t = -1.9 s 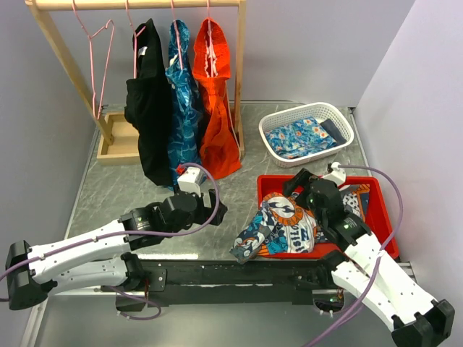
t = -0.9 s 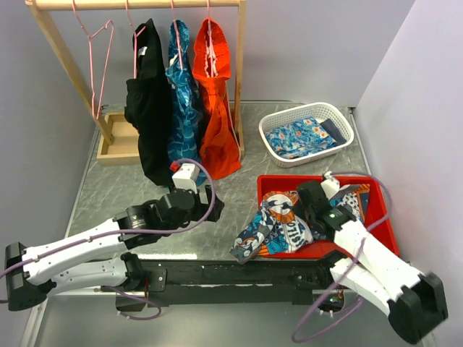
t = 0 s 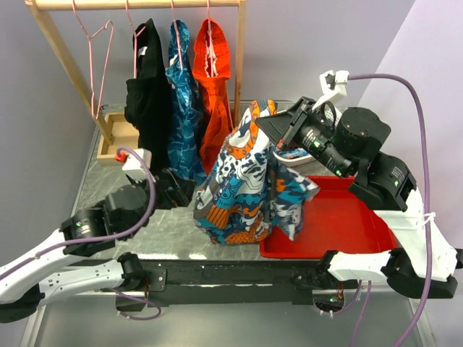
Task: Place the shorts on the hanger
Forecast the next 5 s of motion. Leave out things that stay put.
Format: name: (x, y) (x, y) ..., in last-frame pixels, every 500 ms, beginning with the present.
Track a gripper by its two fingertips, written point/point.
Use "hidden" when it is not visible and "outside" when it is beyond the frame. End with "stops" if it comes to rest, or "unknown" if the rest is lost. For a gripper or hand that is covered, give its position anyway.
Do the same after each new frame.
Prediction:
blue and orange patterned shorts: (250, 181) (268, 168) (264, 168) (262, 170) (233, 200) (222, 208) (217, 211) (217, 212) (215, 208) (198, 182) (188, 184)
robot's left gripper: (171, 182)/(196, 182) (194, 216)/(210, 221) (220, 219)/(233, 227) (238, 216)/(238, 216) (207, 212)/(207, 212) (214, 172)/(214, 172) (199, 156)/(199, 156) (199, 155)/(199, 155) (197, 155)/(197, 155) (154, 146)/(154, 146) (136, 142)/(136, 142)
robot's right gripper: (258, 118)/(258, 118) (272, 104)/(272, 104) (269, 104)/(269, 104) (276, 100)/(276, 100) (243, 100)/(243, 100) (218, 143)/(240, 141) (254, 178)/(272, 173) (239, 205)/(252, 201) (240, 213)/(240, 213) (229, 141)/(229, 141) (217, 113)/(217, 113)

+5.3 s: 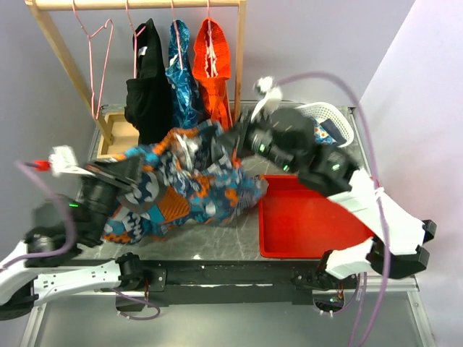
blue and orange patterned shorts: (182, 184) (188, 212) (185, 216) (185, 220) stops
pink wire hanger: (98, 52) (98, 52) (98, 52) (98, 52) (98, 52) (98, 52) (97, 52) (97, 52) (91, 53) (85, 54) (84, 53)
robot's left gripper: (143, 153)/(144, 152) (178, 205)/(197, 200) (158, 167)/(183, 162) (99, 94)/(130, 79) (66, 82)/(93, 68) (83, 92)/(98, 84) (92, 96)/(105, 90) (97, 99)/(106, 95) (103, 97)/(104, 96) (105, 94)/(105, 94) (106, 88)/(106, 88)
robot's right gripper: (218, 135)/(218, 135) (257, 178)/(257, 178) (257, 176)/(257, 176) (255, 179)/(255, 179) (247, 186)/(247, 186) (243, 187)/(243, 187) stops

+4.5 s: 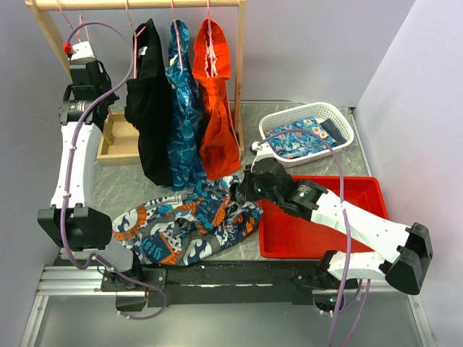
blue and orange patterned shorts: (185, 221) (185, 221) (185, 221) (185, 221) (186, 221) (192, 218) (202, 213) (210, 208) (210, 208) (210, 206) (220, 202)
pink wire hanger: (85, 54) (84, 53) (77, 57) (57, 71) (133, 101) (183, 133) (196, 163) (207, 185) (212, 184) (216, 177) (230, 181)
robot's left gripper: (105, 93)/(105, 93) (106, 88)/(106, 88) (103, 98)/(103, 98) (93, 132)/(93, 132) (144, 157)/(144, 157) (176, 210)/(176, 210) (175, 228)/(175, 228) (177, 231)/(177, 231) (182, 227)/(182, 227) (195, 220)/(195, 220) (214, 216)/(214, 216)
robot's right gripper: (241, 188)/(241, 188) (241, 188)/(241, 188) (241, 187)/(241, 187) (244, 187)/(244, 187) (250, 187)/(250, 187) (270, 181)/(270, 181) (279, 164)/(279, 164) (280, 153)/(280, 153) (260, 155)/(260, 155) (219, 158)/(219, 158) (226, 164)/(242, 158)

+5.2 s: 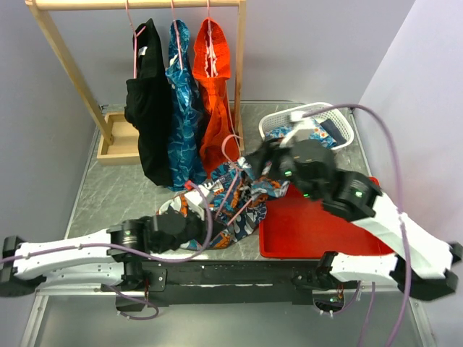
blue and orange patterned shorts: (226, 202) (230, 195) (230, 195) (232, 194) (234, 193) (238, 191) (242, 189) (242, 189) (242, 187) (253, 176) (261, 171)
pink wire hanger: (240, 185) (259, 187) (273, 194) (279, 209) (280, 216) (282, 216) (284, 216) (284, 214) (282, 212) (279, 192) (279, 163)
robot's left gripper: (226, 224)/(226, 224) (235, 227)/(235, 227) (243, 230)/(243, 230) (242, 225)/(252, 235) (227, 212)/(246, 222) (225, 227)/(246, 236) (224, 209)/(240, 210) (222, 201)/(235, 201) (229, 197)/(238, 198) (227, 195)/(227, 195) (223, 208)/(223, 208)
robot's right gripper: (247, 156)/(266, 154) (287, 154)/(307, 166) (284, 172)/(300, 187) (292, 186)/(292, 186) (293, 182)/(293, 182) (294, 177)/(294, 177) (295, 177)/(295, 177) (295, 174)/(295, 174) (294, 173)/(294, 173) (296, 156)/(296, 156) (306, 129)/(306, 129)

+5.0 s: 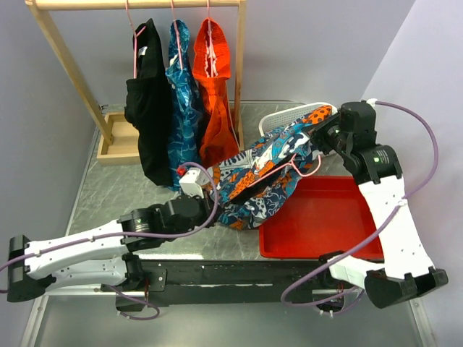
blue and orange patterned shorts: (261, 171) (250, 176) (246, 187) (246, 194) (246, 193) (245, 191) (244, 191) (243, 189) (241, 191) (239, 194) (230, 200)
pink wire hanger: (279, 163) (266, 166) (261, 179) (259, 186) (258, 186) (258, 186) (258, 187) (257, 187) (251, 184) (243, 176) (232, 170)
robot's left gripper: (223, 209)/(223, 209) (223, 199)/(223, 199) (228, 197)/(229, 197) (225, 207)/(240, 211) (215, 215)/(226, 221) (215, 219)/(225, 226) (218, 214)/(229, 221) (224, 209)/(234, 215) (232, 215)/(232, 215) (224, 212)/(224, 212) (212, 207)/(212, 207)
robot's right gripper: (305, 129)/(305, 129) (280, 133)/(280, 133) (272, 158)/(272, 158) (269, 170)/(269, 170) (268, 170)/(268, 170) (268, 170)/(268, 170) (269, 169)/(269, 169) (266, 168)/(266, 168) (262, 167)/(262, 167) (265, 150)/(281, 161) (258, 169)/(274, 165)

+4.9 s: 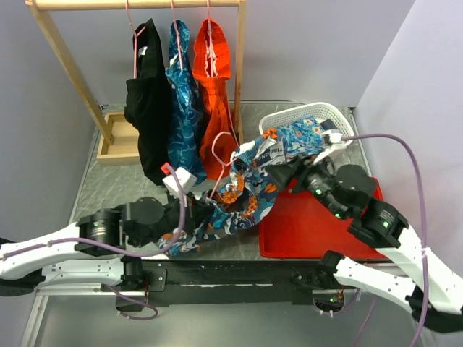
blue and orange patterned shorts: (231, 198) (219, 210) (213, 206) (202, 210) (189, 208) (174, 193) (150, 187) (116, 180) (84, 173) (71, 172) (85, 175)
pink wire hanger: (233, 169) (228, 175) (221, 174) (204, 176) (180, 176) (124, 157) (97, 153) (62, 148) (32, 144) (17, 140) (35, 134)
robot's left gripper: (214, 208)/(214, 208) (206, 213)/(206, 213) (194, 214)/(194, 214) (176, 213)/(176, 213) (153, 218)/(153, 218) (111, 207)/(111, 207) (93, 205)/(93, 205) (69, 203)/(69, 203) (46, 203)/(46, 203) (33, 199)/(33, 199) (62, 181)/(62, 181)
robot's right gripper: (264, 166)/(279, 163) (241, 169)/(256, 165) (261, 146)/(261, 146) (234, 143)/(258, 137) (247, 110)/(270, 111) (237, 115)/(251, 119) (196, 167)/(208, 165) (139, 175)/(151, 167) (87, 182)/(102, 174) (87, 187)/(102, 179) (125, 186)/(144, 179)

